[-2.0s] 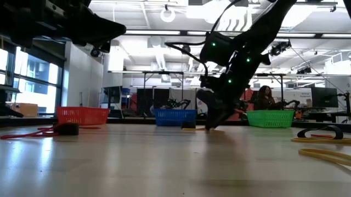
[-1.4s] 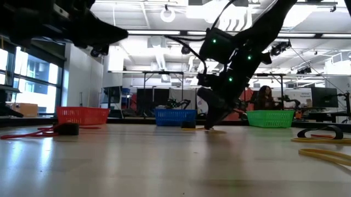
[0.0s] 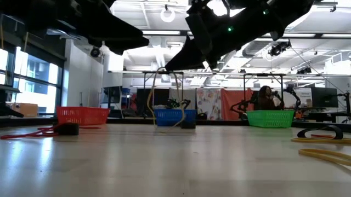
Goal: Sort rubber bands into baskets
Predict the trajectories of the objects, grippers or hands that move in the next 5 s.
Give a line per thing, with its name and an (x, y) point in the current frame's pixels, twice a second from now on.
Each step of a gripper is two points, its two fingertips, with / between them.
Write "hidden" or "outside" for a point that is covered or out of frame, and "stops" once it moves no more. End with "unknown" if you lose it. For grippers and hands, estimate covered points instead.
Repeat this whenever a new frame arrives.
yellow rubber band: (166, 97) (163, 95) (162, 82) (157, 79) (155, 78) (154, 78) (154, 78) (131, 82) (99, 91) (92, 95) (89, 97)
robot's left gripper: (148, 42)/(142, 35) (150, 38)/(144, 31) (151, 46)/(147, 38) (152, 45)/(148, 36) (157, 44)/(155, 38) (155, 45)/(153, 41) (155, 47)/(155, 47) (130, 56)/(130, 56) (103, 70)/(103, 70) (88, 76)/(88, 76) (81, 82)/(81, 82)
robot's right gripper: (166, 69)/(166, 69) (163, 60)/(163, 60) (160, 48)/(160, 48) (158, 42)/(158, 42) (157, 39)/(157, 39) (158, 39)/(158, 39) (158, 38)/(161, 42) (167, 45)/(174, 46) (169, 50)/(175, 52) (169, 51)/(175, 53) (167, 53)/(173, 55)

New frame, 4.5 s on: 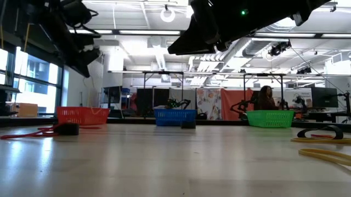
yellow rubber band: (92, 95) (89, 97) (87, 95) (82, 95) hidden hidden hidden hidden hidden hidden hidden
robot's left gripper: (88, 76)/(88, 76) (81, 82)/(81, 82) (85, 75)/(85, 75) (85, 85)/(85, 85) (84, 90)/(88, 91) (113, 76)/(114, 76) (131, 52)/(131, 52) (129, 34)/(129, 33) (157, 69)/(157, 69) (172, 102)/(172, 102) (176, 112)/(179, 114)
robot's right gripper: (169, 51)/(175, 53) (167, 53)/(173, 55) (168, 58)/(174, 60) (167, 57)/(173, 60) (167, 57)/(173, 60) (180, 74)/(180, 74) (218, 84)/(218, 84) (280, 77)/(279, 79) (263, 93)/(262, 93) (252, 91)/(252, 91) (239, 85)/(239, 85)

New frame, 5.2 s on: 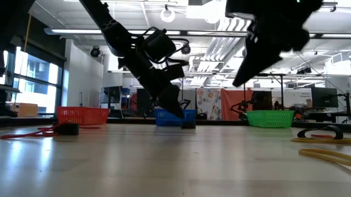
wide black rubber band: (188, 125) (188, 125) (187, 125) (184, 101) (174, 87) (169, 95) (167, 106) hidden hidden hidden hidden
robot's left gripper: (179, 115)/(183, 117) (184, 122)/(188, 125) (185, 123)/(186, 123) (184, 105)/(184, 105) (169, 82)/(169, 82) (169, 98)/(170, 98) (165, 106)/(166, 107) (164, 99)/(165, 99) (166, 61)/(166, 61) (156, 49)/(156, 49) (151, 47)/(151, 47)
robot's right gripper: (235, 86)/(235, 86) (234, 111)/(234, 111) (234, 107)/(234, 107) (232, 104)/(232, 104) (221, 101)/(221, 101) (213, 102)/(213, 102) (209, 98)/(209, 98) (207, 97)/(207, 97) (202, 96)/(202, 96) (263, 110)/(263, 110) (318, 121)/(318, 121)

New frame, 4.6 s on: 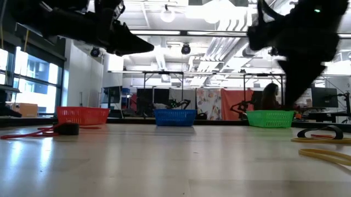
wide black rubber band: (320, 132) (320, 132) (320, 132) (313, 131) (277, 112) (209, 93) (184, 88) (182, 100) (181, 109) (181, 112) hidden
robot's left gripper: (154, 49)/(154, 49) (151, 47)/(151, 47) (151, 47)/(151, 47) (151, 48)/(151, 48) (148, 50)/(148, 50) (137, 50)/(137, 50) stops
robot's right gripper: (283, 111)/(283, 111) (321, 122)/(321, 121) (319, 125)/(325, 121) (327, 141)/(330, 137) (282, 113)/(282, 113) (204, 97)/(204, 97) (186, 91)/(186, 91) (181, 99)/(181, 99) (183, 111)/(183, 111) (179, 109)/(183, 109) (182, 108)/(185, 107)

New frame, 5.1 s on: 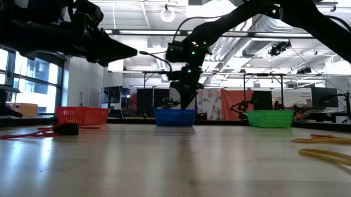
robot's left gripper: (137, 53)/(137, 53) (134, 56)/(134, 56) (132, 52)/(132, 52) (132, 54)/(132, 54) (131, 59)/(131, 59) (124, 52)/(124, 52) (87, 75)/(87, 75) (72, 103)/(72, 103) (78, 113)/(78, 113) (72, 123)/(73, 124) (70, 129)/(70, 130)
robot's right gripper: (183, 109)/(184, 109) (175, 91)/(175, 91) (190, 108)/(190, 108) (189, 109)/(189, 109) (186, 104)/(186, 104) (169, 91)/(169, 91) (167, 90)/(167, 90) (166, 83)/(166, 83) stops

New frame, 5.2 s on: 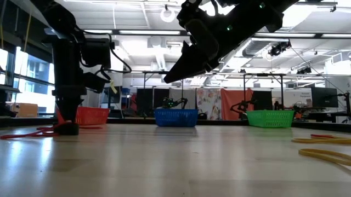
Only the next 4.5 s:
red rubber band: (69, 128) (70, 127) (91, 108) (121, 76) (136, 60) (133, 68) (137, 67) (148, 56) (156, 47) (154, 44)
robot's left gripper: (71, 128)/(71, 128) (72, 127)/(72, 127) (97, 102)/(97, 102) (133, 61)/(133, 61) (139, 48)/(139, 48) (136, 53)/(136, 53) (140, 64)/(140, 64) (150, 41)/(150, 41) (154, 31)/(154, 31) (154, 31)/(154, 29)
robot's right gripper: (166, 81)/(166, 81) (166, 81)/(166, 81) (164, 78)/(164, 78) (150, 58)/(157, 64) (144, 46)/(154, 57) (152, 47)/(162, 57) (151, 45)/(160, 56) (140, 48)/(148, 59) (139, 42)/(147, 51) (143, 44)/(143, 45)

